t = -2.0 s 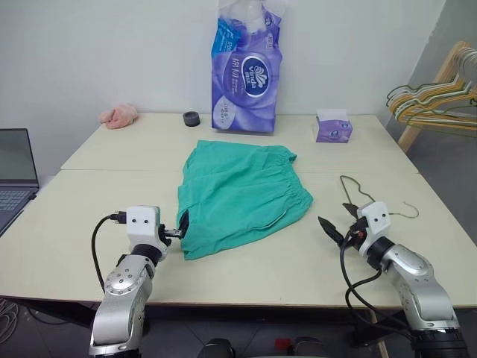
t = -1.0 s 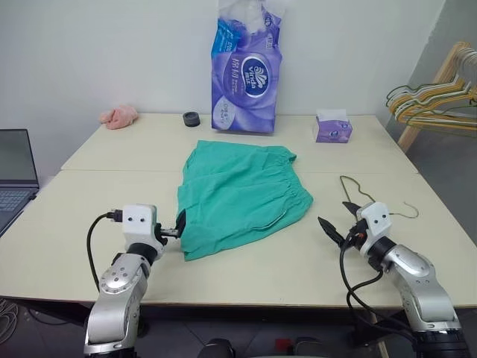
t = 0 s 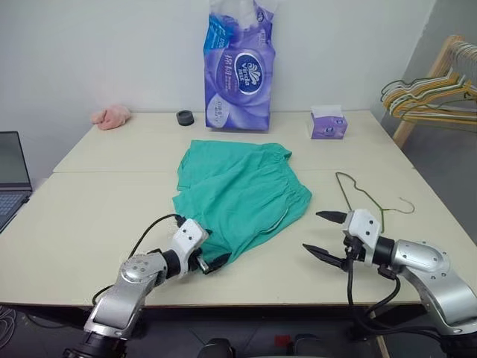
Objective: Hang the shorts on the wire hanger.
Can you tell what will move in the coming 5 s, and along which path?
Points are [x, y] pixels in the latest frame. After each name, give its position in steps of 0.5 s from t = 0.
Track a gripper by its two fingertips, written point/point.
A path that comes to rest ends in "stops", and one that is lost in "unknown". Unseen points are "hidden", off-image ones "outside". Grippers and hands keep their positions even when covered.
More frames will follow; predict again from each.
green shorts: [238, 198] [238, 198] [233, 191] [227, 184] [232, 189] [249, 203] [257, 223] [259, 232] stops
left gripper: [212, 232]/[232, 253] [217, 243]/[234, 268] [203, 229]/[215, 241] [189, 220]/[192, 222] [196, 227]/[198, 229] [217, 256]/[219, 258] [219, 287]/[221, 289] [222, 285]/[230, 301] [224, 258]/[234, 282] [222, 217]/[234, 246] [226, 201]/[238, 232]
right gripper: [315, 213]/[302, 244] [317, 215]/[303, 245] [312, 201]/[298, 231] [291, 196]/[285, 221] [288, 201]/[286, 215] [314, 219]/[314, 224] [326, 245]/[326, 248] [329, 260]/[334, 271] [346, 245]/[344, 265] [375, 220]/[356, 237] [386, 205]/[365, 217]

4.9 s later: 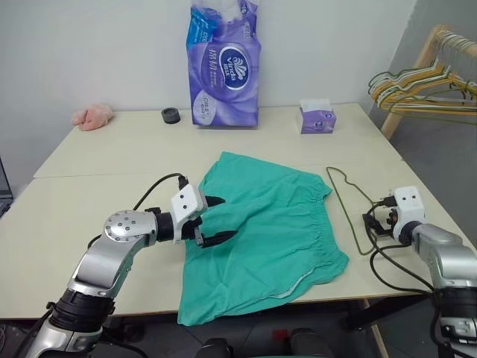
green wire hanger: [359, 205] [361, 206] [365, 206] [341, 190] [301, 191] [270, 202] [261, 208] [260, 204] [262, 214] [273, 224] [277, 227]
left gripper: [226, 201]/[238, 232] [226, 201]/[238, 231] [222, 198]/[236, 226] [204, 182]/[222, 204] [202, 191]/[218, 211] [214, 213]/[226, 235] [224, 229]/[231, 242] [228, 238]/[231, 243] [226, 245]/[229, 249] [231, 249]/[233, 253] [237, 234]/[241, 245]
right gripper: [387, 204]/[363, 217] [384, 209]/[372, 215] [376, 204]/[373, 206] [354, 180]/[353, 183] [314, 177]/[313, 180] [282, 185]/[282, 190] [274, 190]/[273, 195] [276, 196]/[275, 209] [311, 195]/[306, 222] [312, 220]/[311, 248] [313, 238]/[312, 254]

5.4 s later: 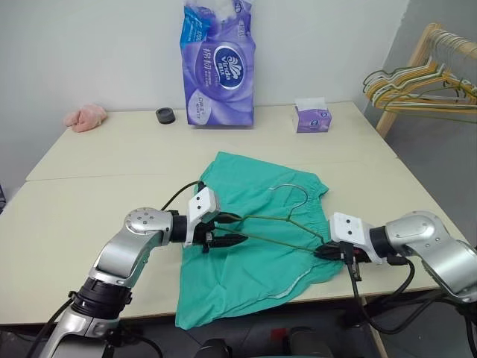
green shorts: [255, 239] [255, 239] [254, 239] [251, 237] [248, 234] [246, 233] [246, 233] [246, 233] [245, 233] [240, 233] [233, 234]
green wire hanger: [277, 227] [342, 222] [389, 216] [373, 214] [356, 211] [348, 207] [350, 198] [353, 203] [348, 210] [334, 205] [317, 195]
left gripper: [242, 219]/[248, 237] [217, 201]/[226, 216] [206, 195]/[215, 208] [207, 193]/[216, 206] [208, 191]/[218, 204] [207, 189]/[216, 202] [198, 189]/[206, 201] [201, 198]/[208, 213] [210, 204]/[216, 222] [216, 204]/[223, 224] [215, 206]/[222, 225]
right gripper: [315, 251]/[314, 254] [364, 258]/[363, 261] [398, 262]/[396, 265] [381, 258]/[380, 261] [365, 254]/[364, 257] [359, 249]/[358, 252] [361, 239]/[360, 242] [361, 245]/[360, 247] [358, 252]/[357, 254] [348, 246]/[347, 249] [335, 235]/[334, 238]

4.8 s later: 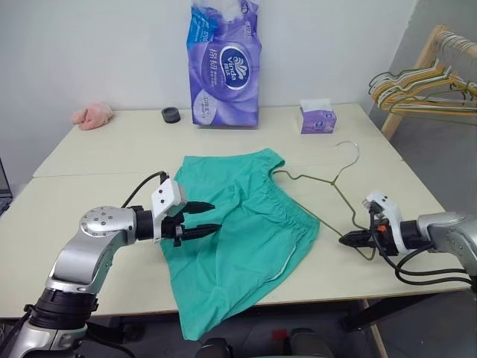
green shorts: [234, 233] [232, 234] [231, 233] [232, 233] [233, 232] [233, 232] [232, 232] [232, 232] [230, 232] [224, 232] [215, 232]
green wire hanger: [323, 197] [309, 193] [324, 190] [344, 188] [343, 187] [338, 197] [329, 201] [323, 193] [307, 191] [289, 185] [269, 185]
left gripper: [215, 207]/[222, 226] [215, 204]/[221, 225] [214, 206]/[221, 225] [214, 205]/[221, 224] [213, 206]/[220, 225] [212, 206]/[219, 225] [212, 207]/[220, 225] [210, 192]/[220, 210] [205, 173]/[217, 188] [199, 168]/[210, 185] [186, 160]/[195, 183]
right gripper: [340, 239]/[338, 241] [328, 230]/[327, 233] [344, 226]/[343, 229] [363, 227]/[363, 229] [363, 227]/[363, 229] [359, 236]/[358, 238] [352, 239]/[351, 241] [343, 230]/[342, 232] [321, 227]/[320, 229] [304, 220]/[303, 222] [293, 218]/[292, 220]

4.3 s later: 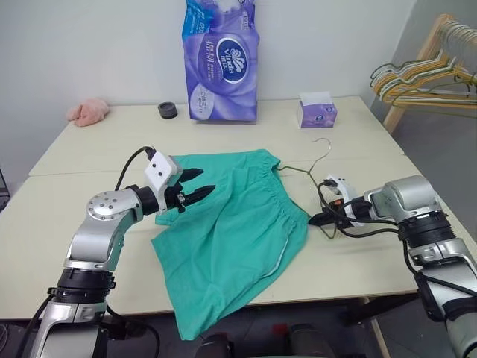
green shorts: [227, 231] [218, 232] [209, 233] [202, 235] [198, 242] [198, 244] [197, 243] [192, 242] [192, 240] [192, 240] [210, 247]
green wire hanger: [297, 186] [277, 185] [256, 184] [236, 187] [233, 196] [230, 196] [229, 187] [224, 165] [222, 161] [220, 160] [225, 188]
left gripper: [203, 171]/[215, 186] [191, 163]/[201, 184] [179, 155]/[187, 182] [177, 151]/[181, 183] [187, 182]/[191, 211] [191, 212]/[193, 217] [191, 207]/[193, 211] [182, 187]/[183, 191] [181, 184]/[182, 188] [179, 183]/[180, 187] [183, 209]/[186, 212]
right gripper: [309, 221]/[308, 223] [297, 219]/[296, 221] [286, 217]/[285, 219] [275, 216]/[274, 219] [274, 216]/[274, 220] [274, 211]/[274, 217] [288, 195]/[286, 211] [320, 198]/[307, 215] [277, 200]/[265, 213] [262, 205]/[258, 209] [287, 208]/[285, 210]

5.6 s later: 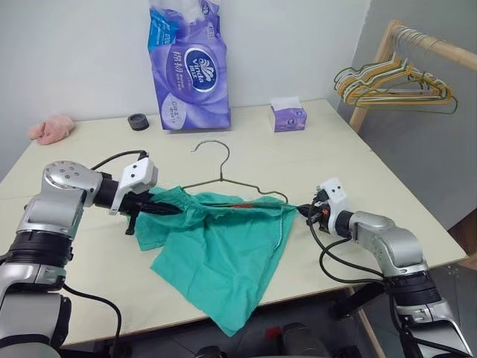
green shorts: [220, 247] [213, 245] [210, 241] [208, 241] [207, 239] [210, 246] [206, 243] [204, 241] [204, 239] [203, 238] [208, 243]
green wire hanger: [221, 190] [218, 179] [221, 166] [220, 163] [218, 160] [212, 181] [208, 180] [208, 172] [210, 165] [210, 162] [211, 173]
left gripper: [181, 210]/[183, 212] [180, 201]/[181, 203] [184, 191]/[185, 194] [183, 189]/[185, 192] [183, 189]/[183, 192] [171, 202]/[172, 204] [165, 198]/[167, 201] [167, 193]/[168, 195] [170, 188]/[171, 190] [171, 187]/[173, 189] [170, 196]/[172, 198]
right gripper: [297, 207]/[297, 209] [306, 202]/[305, 204] [290, 193]/[276, 215] [274, 194]/[266, 213] [274, 203]/[273, 206] [286, 203]/[285, 205] [294, 201]/[293, 203] [286, 197]/[278, 208] [271, 191]/[258, 211] [262, 198]/[258, 205] [273, 199]/[272, 202]

